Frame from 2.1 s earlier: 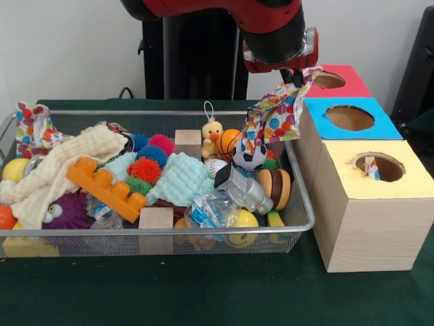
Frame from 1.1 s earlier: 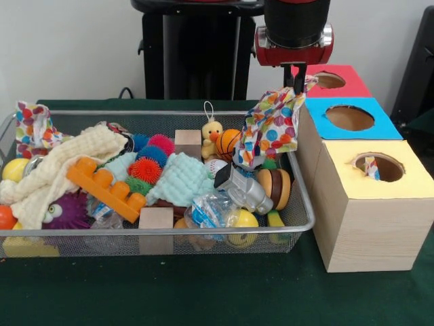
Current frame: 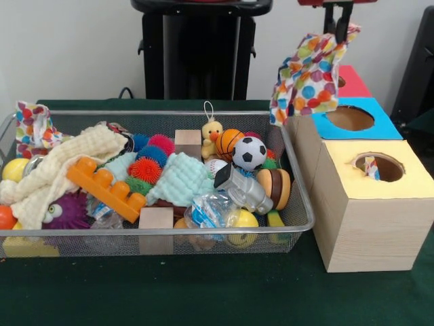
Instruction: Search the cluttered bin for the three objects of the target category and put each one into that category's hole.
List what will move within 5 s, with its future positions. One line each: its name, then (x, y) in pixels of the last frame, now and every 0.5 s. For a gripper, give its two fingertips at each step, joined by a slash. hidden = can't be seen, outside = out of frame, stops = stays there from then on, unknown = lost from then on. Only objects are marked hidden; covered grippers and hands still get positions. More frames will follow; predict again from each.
polka-dot cloth: (310, 76) (342, 75) (346, 96) (338, 117) (347, 103) (368, 68) (392, 30) (376, 42) (360, 52) (349, 63) (335, 76)
gripper: (330, 43)/(330, 43) (363, 41)/(363, 41) (367, 61)/(367, 61) (358, 86)/(358, 86) (349, 95)/(349, 95) (381, 39)/(381, 39) outside (395, 9)/(395, 9) (379, 21)/(379, 21) (368, 33)/(368, 33) (360, 56)/(360, 56)

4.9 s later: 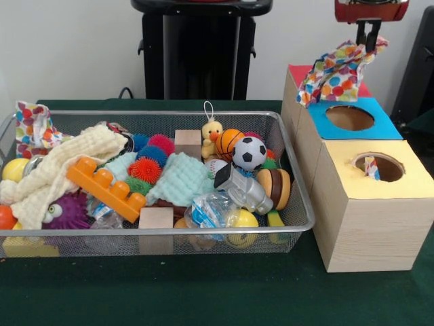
polka-dot cloth: (336, 73) (329, 85) (324, 96) (323, 96) (317, 80) (311, 56) (302, 58) (300, 59) (310, 60) (323, 66) (321, 70)
gripper: (361, 53)/(361, 53) (354, 75)/(354, 75) (349, 96)/(349, 96) (346, 99)/(346, 99) (339, 63)/(339, 63) (331, 28)/(331, 28) (321, 35)/(321, 35) (320, 37)/(320, 37) (333, 41)/(333, 41) (349, 62)/(349, 62) (350, 71)/(350, 71)

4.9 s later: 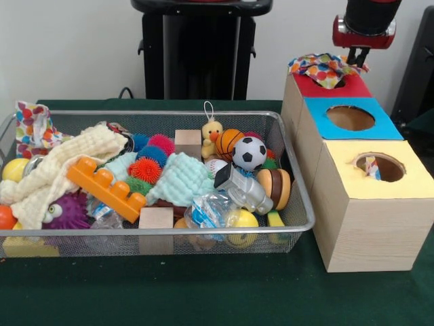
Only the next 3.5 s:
polka-dot cloth: (325, 69) (305, 74) (295, 78) (302, 75) (313, 77) (316, 80) stops
gripper: (350, 71)/(350, 71) (337, 76)/(337, 76) (319, 88)/(319, 88) (325, 89)/(325, 89) (333, 96)/(333, 96) (327, 107)/(327, 107) stops

